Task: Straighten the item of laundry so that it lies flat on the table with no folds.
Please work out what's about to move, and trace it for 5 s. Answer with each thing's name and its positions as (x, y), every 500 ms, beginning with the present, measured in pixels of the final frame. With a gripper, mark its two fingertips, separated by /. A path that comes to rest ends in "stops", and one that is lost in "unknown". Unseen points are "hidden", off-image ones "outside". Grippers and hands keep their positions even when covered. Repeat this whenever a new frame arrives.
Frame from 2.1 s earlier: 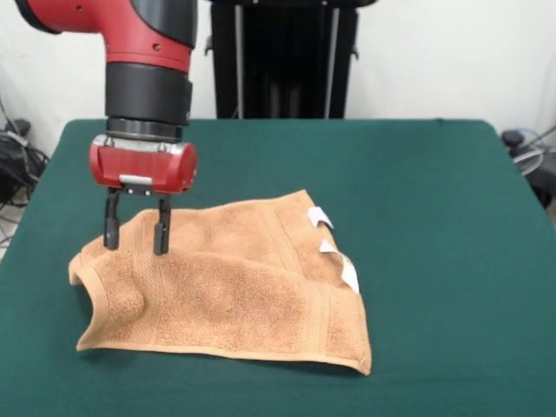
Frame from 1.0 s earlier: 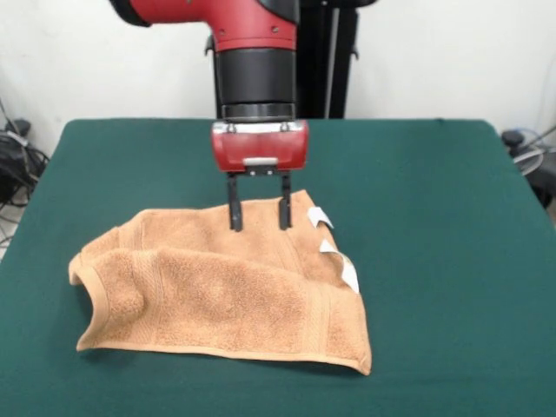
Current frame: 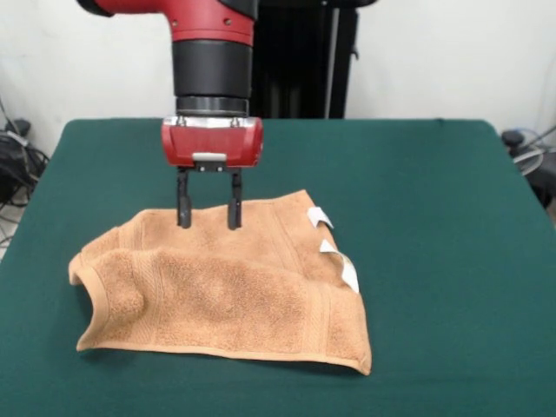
gripper: (237, 225)/(201, 225) (216, 241)/(178, 240) (202, 257)/(162, 255) (194, 271)/(155, 268) (183, 278)/(142, 275) (148, 282)/(107, 278) (104, 282)/(63, 277) (96, 294)/(52, 290) (111, 312)/(69, 308) (151, 320)/(108, 317) (130, 318)/(130, 318)

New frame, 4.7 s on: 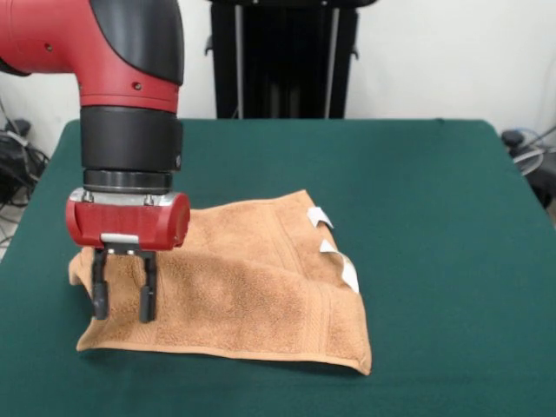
gripper: (150, 320)/(110, 317) (129, 318)/(129, 318) (104, 313)/(104, 313) (105, 310)/(64, 306) (97, 309)/(57, 305) (117, 315)/(77, 312) (138, 320)/(99, 317) (134, 316)/(96, 314) (131, 316)/(93, 314) (121, 318)/(110, 318) (121, 319)/(121, 319)

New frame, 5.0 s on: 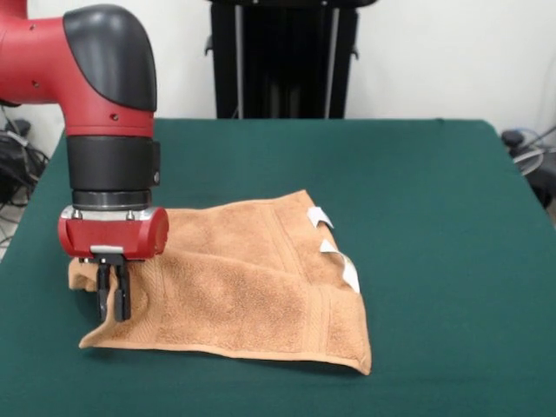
orange towel: (228, 281) (228, 283) (234, 285) (240, 284) (245, 283) (235, 285) (218, 289) (213, 291) (218, 290) (222, 290) (217, 291)
gripper: (121, 319)/(121, 319) (123, 322)/(123, 322) (142, 329)/(142, 329) (194, 336)/(194, 336) (210, 337)/(210, 337) (172, 337)/(172, 337) (91, 322)/(91, 322) (93, 333)/(93, 333) (132, 343)/(132, 343) (144, 347)/(144, 347) (121, 343)/(121, 343)

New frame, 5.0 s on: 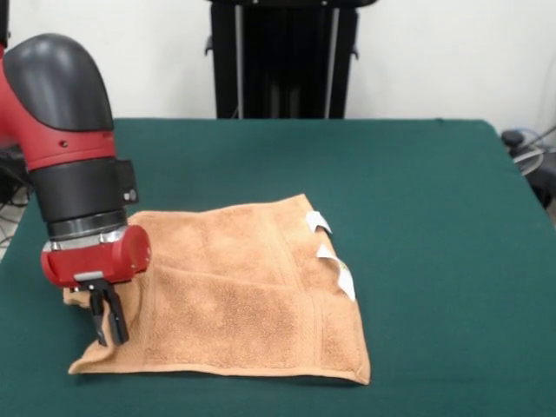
orange towel: (217, 291) (211, 292) (204, 296) (200, 295) (200, 294) (199, 300) stops
gripper: (119, 343)/(119, 343) (86, 336)/(86, 336) (71, 332)/(71, 332) (68, 327)/(68, 327) (74, 313)/(74, 313) (105, 305)/(71, 309) (110, 305)/(68, 310) (114, 304)/(73, 309) (141, 288)/(101, 294) (159, 270)/(120, 276) (123, 248)/(84, 253)

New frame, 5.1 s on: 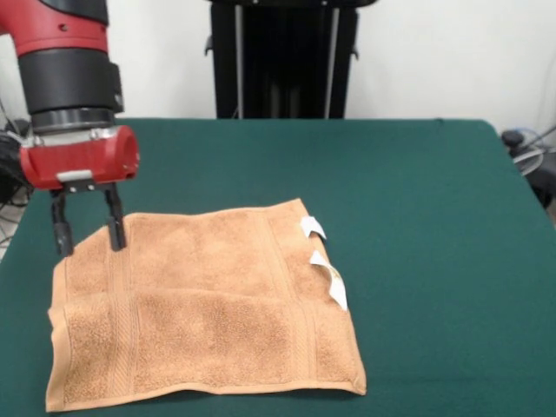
gripper: (118, 247)/(80, 252) (103, 243)/(64, 247) (135, 249)/(95, 254) (150, 252)/(110, 258) (146, 252)/(107, 257) (154, 255)/(118, 260) (147, 254)/(111, 258) (137, 256)/(101, 260) (118, 275)/(80, 277) (119, 283)/(82, 286) (119, 283)/(82, 286)

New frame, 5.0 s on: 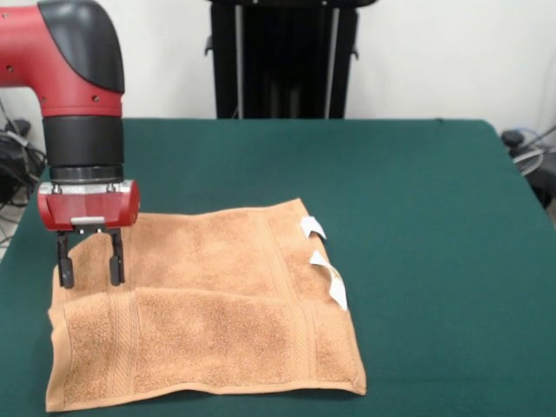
gripper: (119, 283)/(82, 286) (120, 287)/(83, 290) (124, 293)/(117, 294) (124, 293)/(124, 293) (123, 288)/(123, 288) (122, 251)/(122, 251) (120, 211)/(120, 211) (124, 207)/(119, 207) (114, 192)/(79, 191) (64, 165)/(25, 161) (70, 169)/(32, 165)

